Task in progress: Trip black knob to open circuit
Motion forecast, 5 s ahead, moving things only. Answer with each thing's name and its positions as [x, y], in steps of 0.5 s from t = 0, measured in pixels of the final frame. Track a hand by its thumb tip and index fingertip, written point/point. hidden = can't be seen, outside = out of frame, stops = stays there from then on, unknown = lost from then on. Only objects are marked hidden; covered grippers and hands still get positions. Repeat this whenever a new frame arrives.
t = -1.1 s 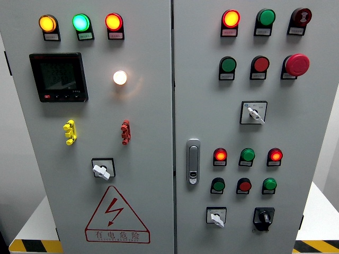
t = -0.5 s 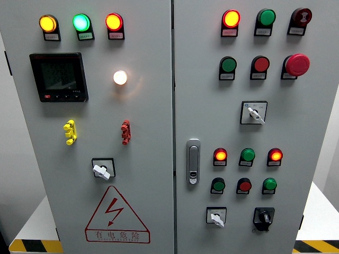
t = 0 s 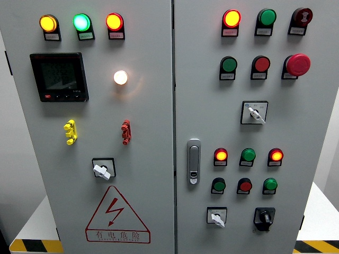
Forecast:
right robot hand: outside outside outside outside outside [276, 253]/[284, 248] [273, 252]/[279, 238] [271, 245]/[276, 229] [272, 248]/[273, 228] [268, 248]/[270, 228] [266, 248]/[269, 228]

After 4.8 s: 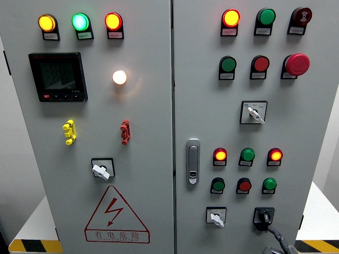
right robot hand: [267, 248]/[269, 228] [265, 248]/[268, 228] [262, 247]/[265, 227] [260, 246]/[264, 227] [257, 246]/[262, 227] [255, 245]/[259, 227] [254, 245]/[257, 228] [255, 245]/[258, 228] [257, 246]/[260, 228] [263, 245]/[266, 228] [267, 246]/[268, 229]

